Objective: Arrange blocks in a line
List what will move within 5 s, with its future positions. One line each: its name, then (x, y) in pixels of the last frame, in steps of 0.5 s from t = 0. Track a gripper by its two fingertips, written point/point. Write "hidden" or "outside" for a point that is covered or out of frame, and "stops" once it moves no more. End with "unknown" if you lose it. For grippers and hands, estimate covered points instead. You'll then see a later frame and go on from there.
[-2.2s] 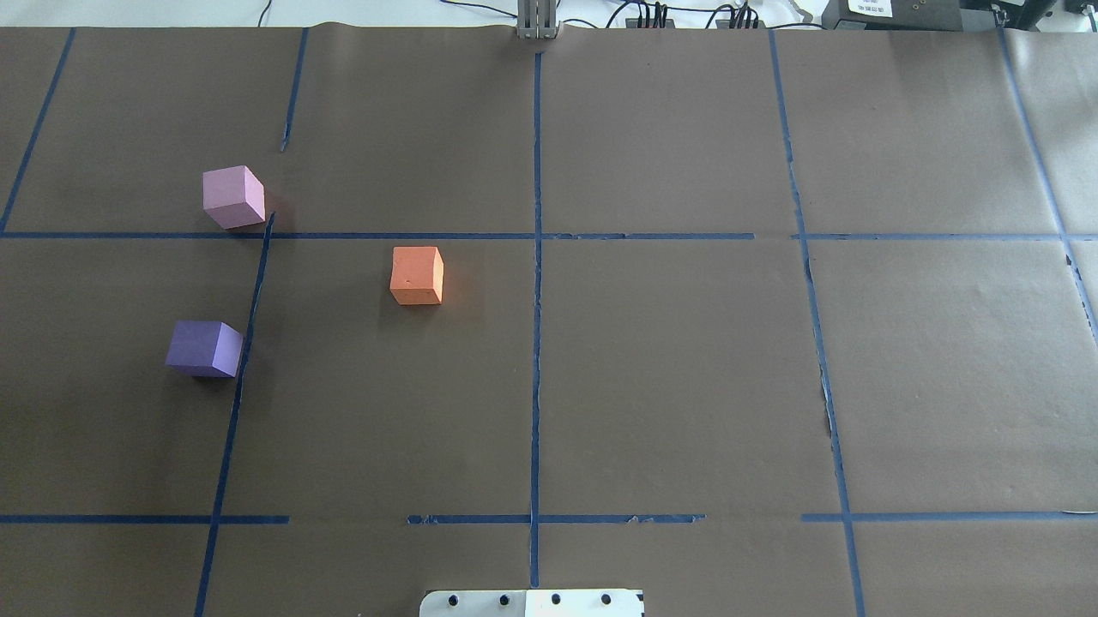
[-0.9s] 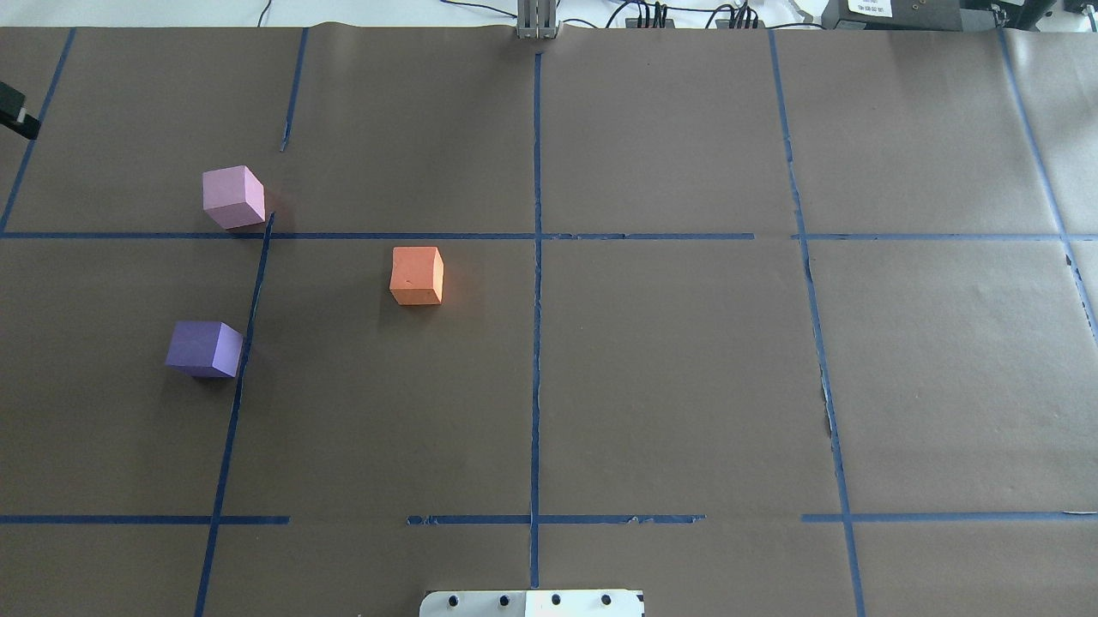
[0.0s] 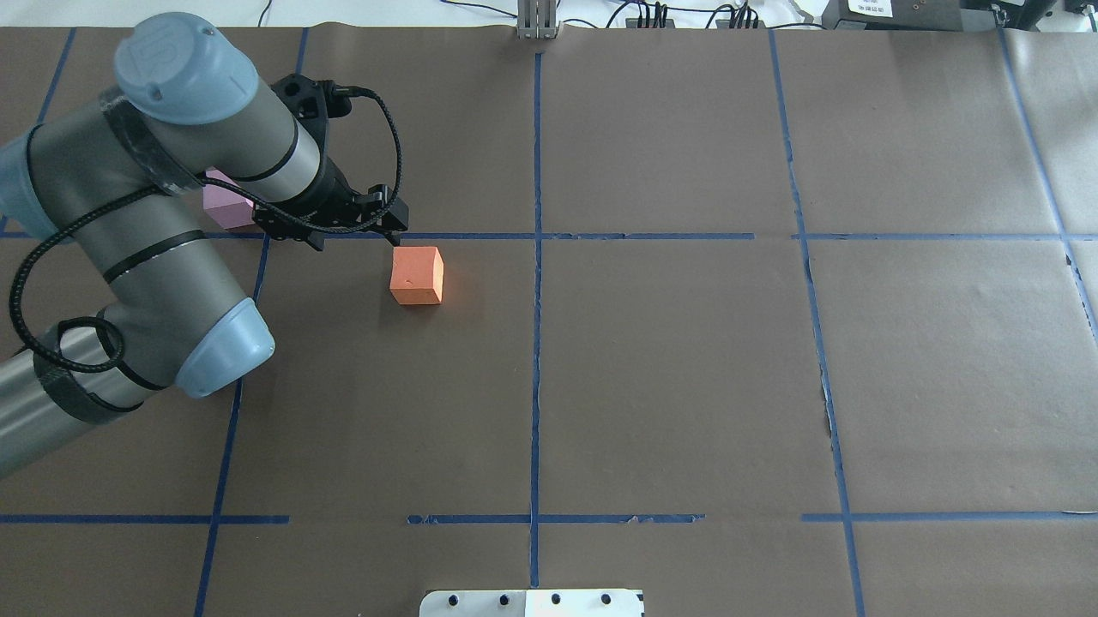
orange block: (417, 274) (417, 274) (417, 274) (417, 274) (417, 274) (417, 274) (417, 271) (406, 251) (313, 233) (251, 234) (238, 242)
robot's left gripper: (323, 243)/(393, 240) (366, 261)/(432, 262) (374, 255)/(438, 258) (370, 249)/(433, 253) (378, 253)/(441, 257) (377, 264)/(438, 269) (386, 276)/(445, 279) (392, 255)/(429, 255) (304, 236)/(343, 237) (226, 237)/(264, 239) (222, 244)/(258, 245)

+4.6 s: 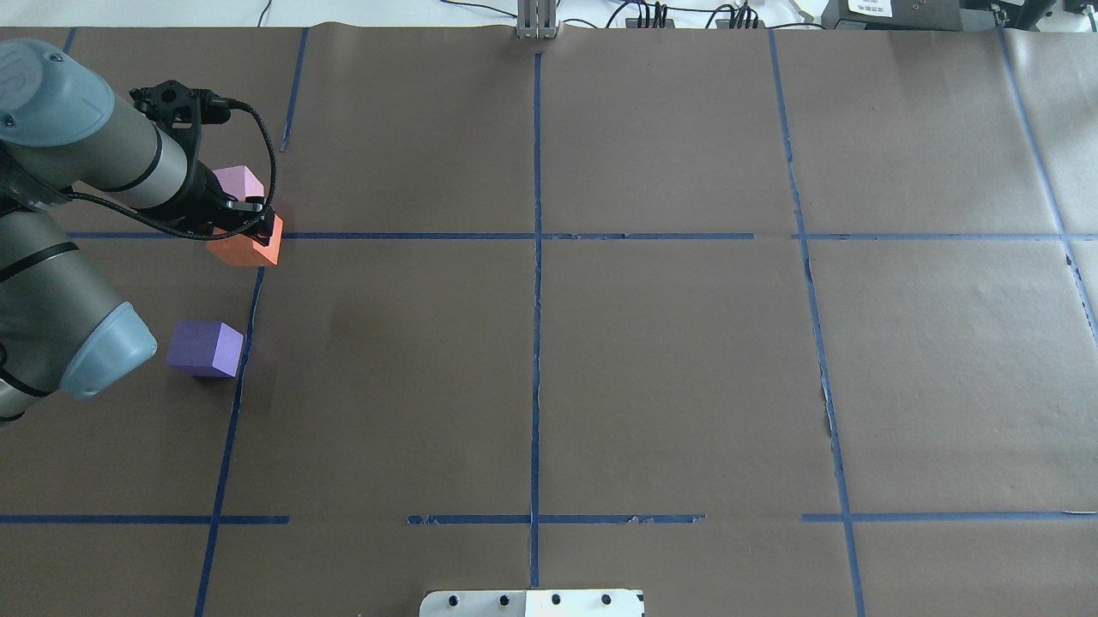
orange block: (245, 235) (236, 244) (231, 249) (226, 253) (222, 256) stops
robot's left gripper: (226, 238)/(264, 240) (218, 247)/(255, 249) (211, 257)/(246, 258) (208, 259)/(242, 261) (203, 260)/(237, 262) (195, 259)/(241, 263) (184, 251)/(247, 257) (128, 172)/(193, 183) outside/(33, 120) outside outside

